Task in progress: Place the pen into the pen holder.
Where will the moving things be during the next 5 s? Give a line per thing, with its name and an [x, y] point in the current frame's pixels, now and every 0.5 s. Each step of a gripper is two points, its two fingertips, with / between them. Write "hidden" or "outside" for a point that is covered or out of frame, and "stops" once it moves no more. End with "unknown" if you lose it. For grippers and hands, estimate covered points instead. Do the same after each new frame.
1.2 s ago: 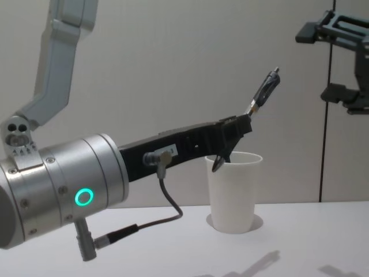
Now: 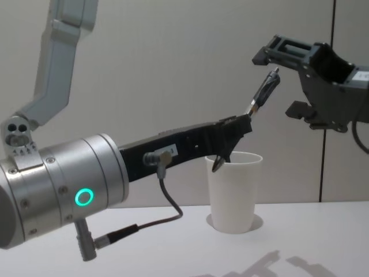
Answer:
black retractable pen: [246, 119] [246, 119] [246, 119] [246, 119] [246, 120] [248, 122] [249, 125] [250, 126] [257, 123] [283, 110] [303, 89]
left gripper: [247, 124]/[241, 122] [247, 124]/[241, 122] [247, 124]/[241, 122] [247, 124]/[241, 122] [248, 124]/[240, 123] [253, 123]/[234, 124] [258, 122]/[229, 125] [265, 121]/[222, 126] [272, 120]/[216, 128] stops
right gripper: [258, 59]/[291, 111] [248, 66]/[284, 115] [238, 69]/[274, 117] [238, 72]/[271, 116] [243, 81]/[265, 109] [247, 85]/[263, 106] [250, 89]/[261, 102] [253, 91]/[259, 99] [259, 87]/[266, 96] [281, 75]/[289, 81] [297, 56]/[306, 58]

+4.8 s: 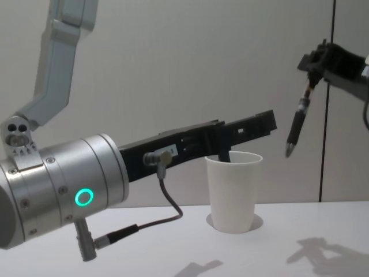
black retractable pen: [306, 98] [298, 75] [266, 78] [243, 103] [227, 137] [225, 179] stops
left gripper: [272, 120]/[216, 128] [272, 120]/[216, 128] [272, 120]/[216, 128] [272, 120]/[216, 128] [272, 120]/[216, 128] [272, 120]/[216, 128] [272, 120]/[216, 128] [261, 125]/[205, 129] [234, 137]/[179, 132] [208, 148]/[153, 134] [187, 145]/[132, 126]
right gripper: [302, 63]/[310, 68] [291, 44]/[300, 44] [258, 51]/[266, 53] [234, 77]/[242, 77] [218, 98]/[227, 98] [203, 107]/[229, 106] [201, 103]/[240, 101] [216, 101]/[259, 100] [239, 115]/[284, 113] [262, 129]/[308, 125] [292, 143]/[343, 137]

